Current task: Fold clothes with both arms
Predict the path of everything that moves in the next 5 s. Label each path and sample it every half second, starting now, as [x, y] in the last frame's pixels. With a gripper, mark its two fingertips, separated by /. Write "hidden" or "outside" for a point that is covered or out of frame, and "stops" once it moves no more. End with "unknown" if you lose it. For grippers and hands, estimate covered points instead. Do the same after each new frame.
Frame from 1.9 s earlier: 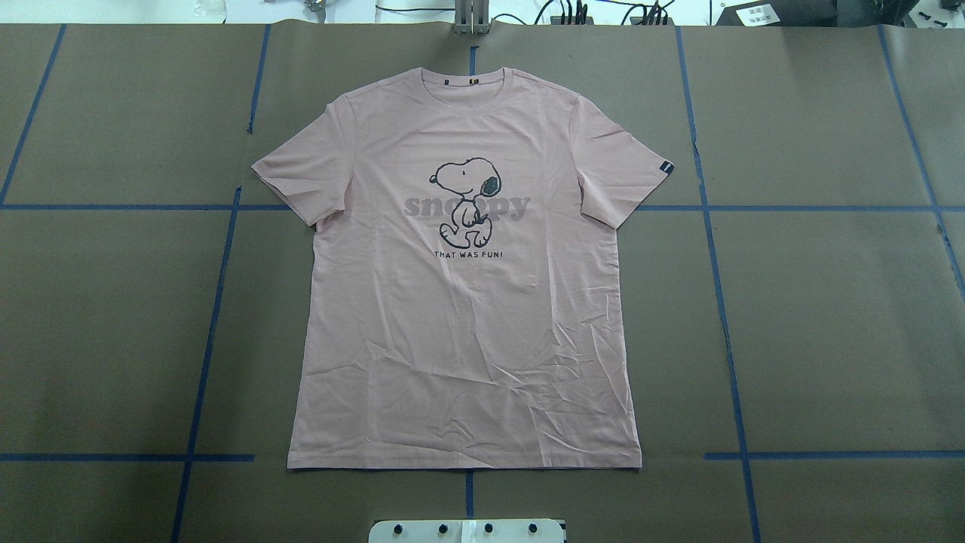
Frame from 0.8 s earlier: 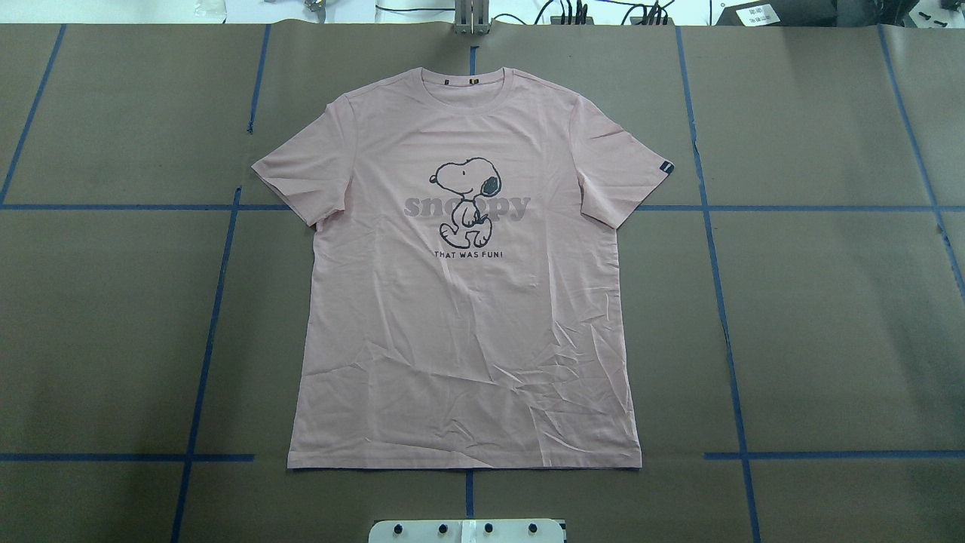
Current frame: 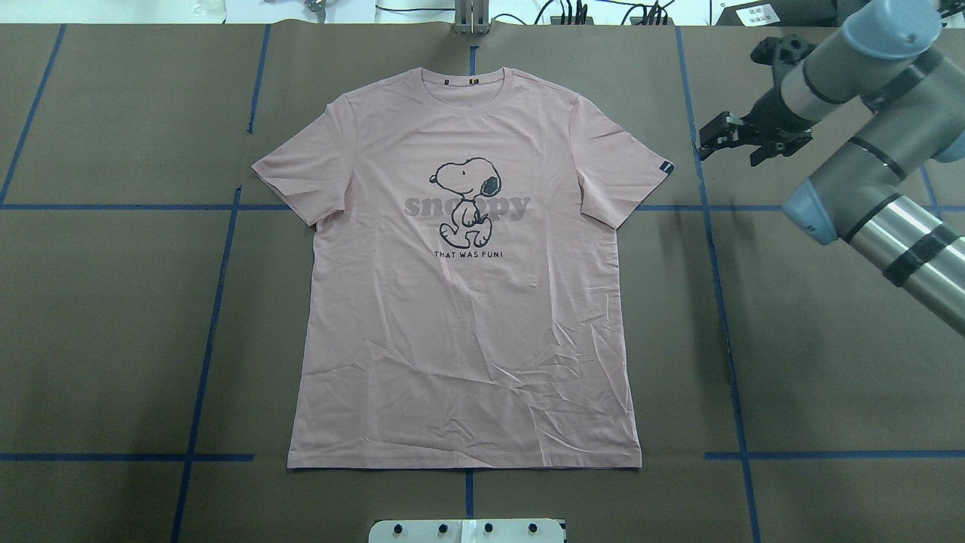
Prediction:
robot's left gripper: outside outside outside outside outside outside outside outside outside [88, 136]/[137, 133] [210, 149]/[256, 144]
robot's right gripper: [701, 157]/[749, 162] [650, 155]/[688, 165] [652, 155]/[682, 163] [652, 156]/[680, 164] [661, 160]/[672, 163] [640, 147]/[641, 147] [578, 135]/[579, 135] [553, 142]/[567, 147] [524, 134]/[571, 149] [592, 107]/[641, 128] [656, 120]/[705, 144]

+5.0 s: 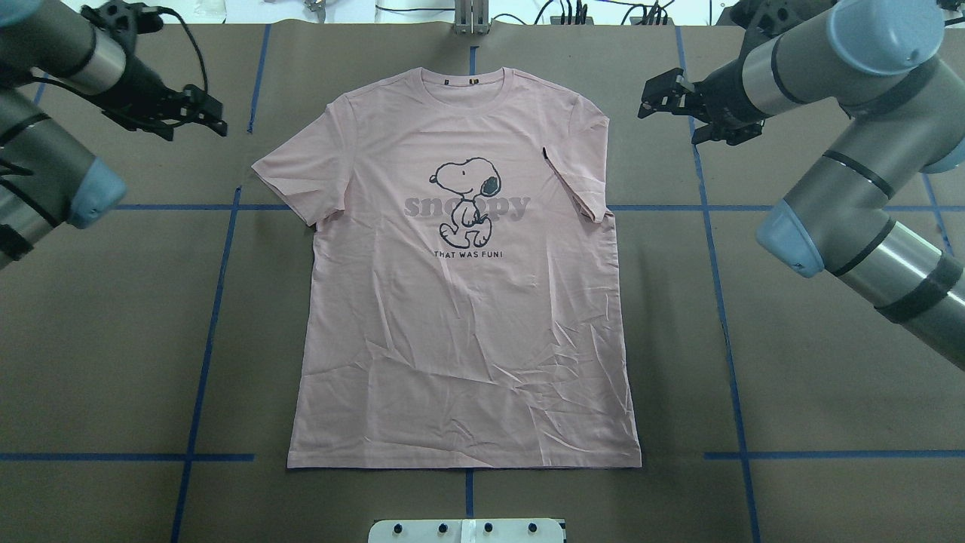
robot's left gripper: [205, 147]/[251, 142] [242, 169]/[277, 168] [248, 171]/[273, 170] [251, 169]/[267, 168] [267, 161]/[267, 161] [329, 160]/[330, 160] [366, 146]/[367, 146] [370, 140]/[371, 140] [364, 139]/[382, 136] [361, 148]/[395, 138] [334, 193]/[369, 180]
robot's right gripper: [654, 119]/[703, 143] [665, 125]/[715, 149] [666, 126]/[715, 150] [666, 127]/[716, 151] [667, 128]/[717, 151] [668, 128]/[717, 152] [668, 129]/[718, 153] [666, 132]/[716, 155] [661, 138]/[710, 161] [646, 143]/[696, 167] [582, 225]/[630, 255]

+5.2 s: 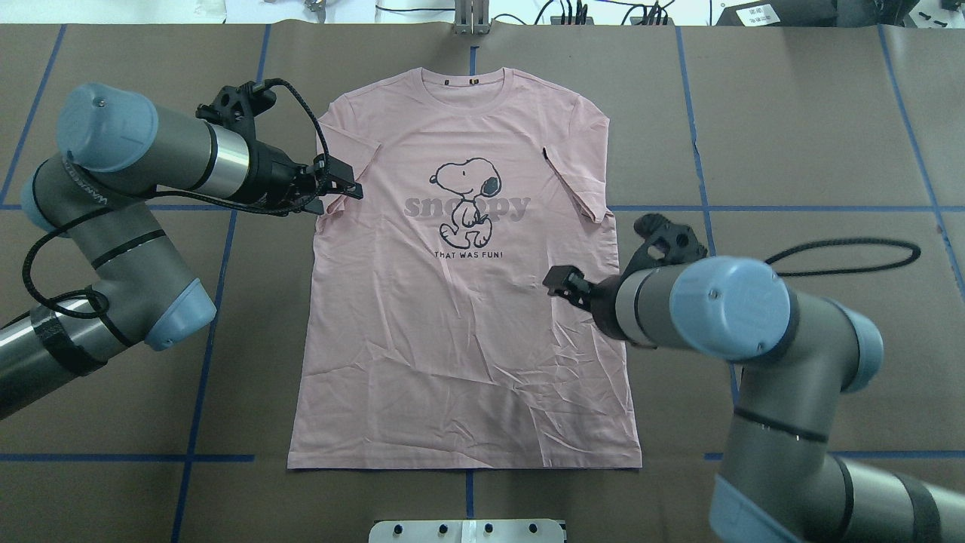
robot's left gripper: [324, 207]/[360, 192] [314, 213]/[353, 196] [313, 216]/[353, 198] [313, 216]/[354, 197] [313, 213]/[353, 194] [312, 213]/[353, 194] [312, 214]/[353, 195] [313, 216]/[353, 197] [294, 318]/[337, 293] [283, 426]/[328, 399] [278, 463]/[321, 438]
robot's right gripper: [555, 293]/[605, 325] [573, 403]/[621, 434] [608, 428]/[651, 456] [616, 440]/[652, 463] [617, 445]/[648, 464] [618, 450]/[644, 466] [628, 455]/[637, 460] [630, 456]/[631, 457] stops

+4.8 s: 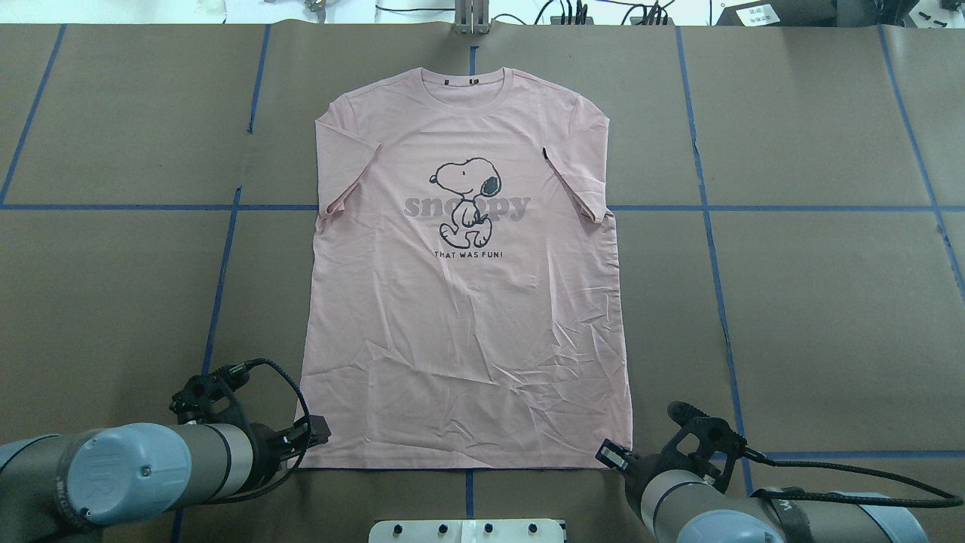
pink Snoopy T-shirt: [464, 273] [464, 273] [464, 273] [465, 277] [467, 293] [470, 310] [472, 283] [469, 240] [467, 216] stops
robot's left gripper: [282, 459]/[325, 433] [276, 464]/[314, 442] [282, 464]/[302, 453] [296, 460]/[296, 459] [298, 462]/[298, 462] [286, 494]/[287, 494] [304, 379]/[305, 379] [304, 231]/[304, 231] [290, 151]/[290, 150] [304, 135]/[305, 134] [309, 139]/[310, 139]
robot's right gripper: [625, 455]/[626, 456] [625, 455]/[626, 456] [626, 454]/[627, 455] [627, 453]/[628, 454] [633, 457]/[634, 457] [663, 476]/[664, 476] [624, 367]/[625, 368] [619, 232]/[620, 232] [632, 160]/[633, 161] [608, 134]/[609, 134] [610, 139]/[611, 139]

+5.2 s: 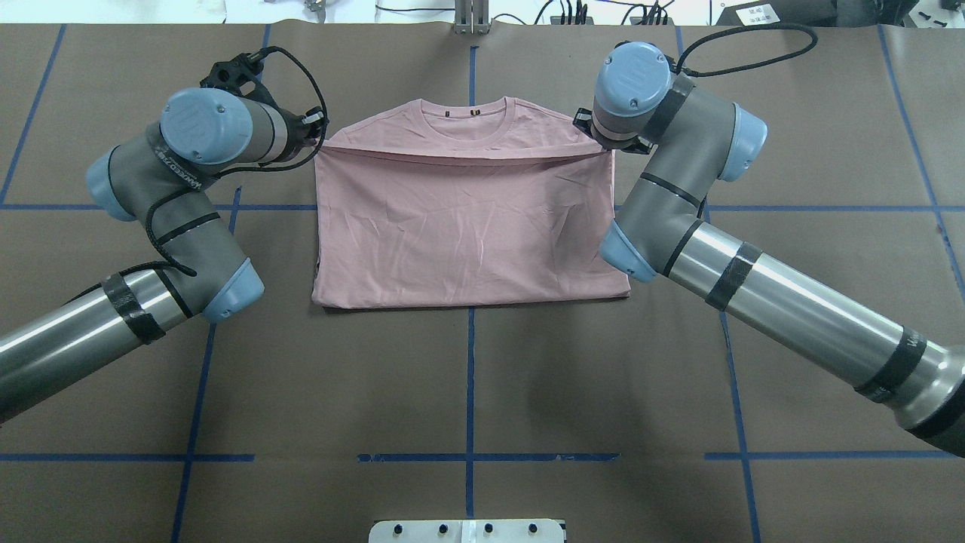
robot's left gripper: [310, 141]/[311, 140] [310, 143]/[312, 141] [305, 145]/[325, 134] [306, 147]/[329, 133] [308, 145]/[331, 131] [307, 145]/[330, 130] [307, 145]/[329, 130] [304, 147]/[326, 132] stops
robot's right gripper: [609, 144]/[610, 145] [603, 146]/[605, 147] [583, 125]/[624, 145] [606, 185]/[651, 214] [613, 253]/[643, 280] [608, 274]/[636, 299] [612, 283]/[635, 303] [623, 292]/[630, 297] [623, 289]/[623, 289] [635, 292]/[635, 292] [626, 291]/[633, 297]

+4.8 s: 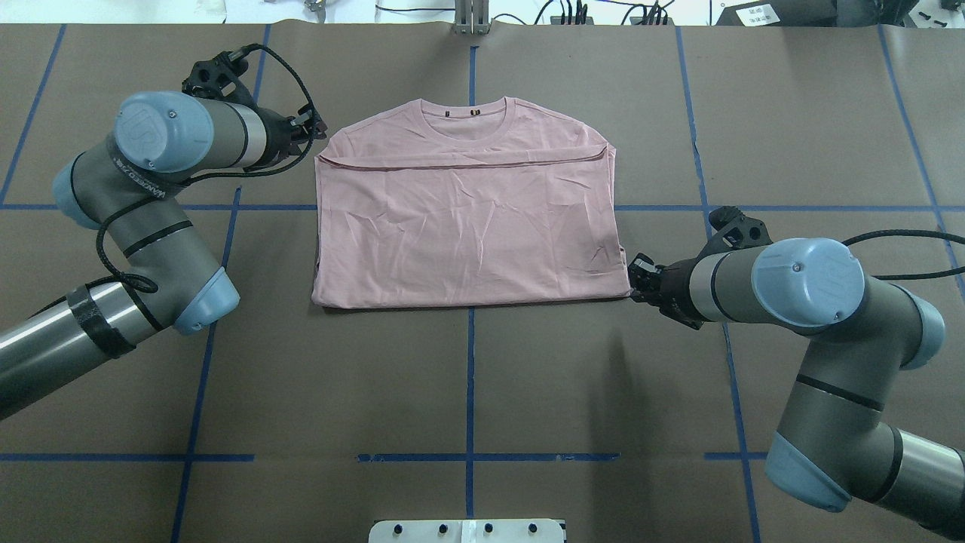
pink Snoopy T-shirt: [467, 210] [467, 210] [467, 210] [467, 210] [471, 214] [492, 242] [518, 289] [546, 369] [551, 385] stops
robot's left gripper: [299, 149]/[321, 134] [299, 150]/[321, 134] [300, 149]/[322, 133] [297, 151]/[319, 135] [296, 153]/[318, 136] [297, 153]/[319, 137] [302, 150]/[321, 136] [323, 152]/[343, 137] [325, 203]/[362, 170] [329, 323]/[367, 291] [345, 381]/[384, 354]
robot's right gripper: [635, 296]/[635, 297] [609, 277]/[638, 302] [608, 275]/[638, 301] [603, 271]/[630, 294] [613, 278]/[620, 284] [622, 291]/[623, 292] [635, 413]/[636, 414] outside [614, 445]/[657, 476] [610, 298]/[657, 341] [591, 262]/[636, 307]

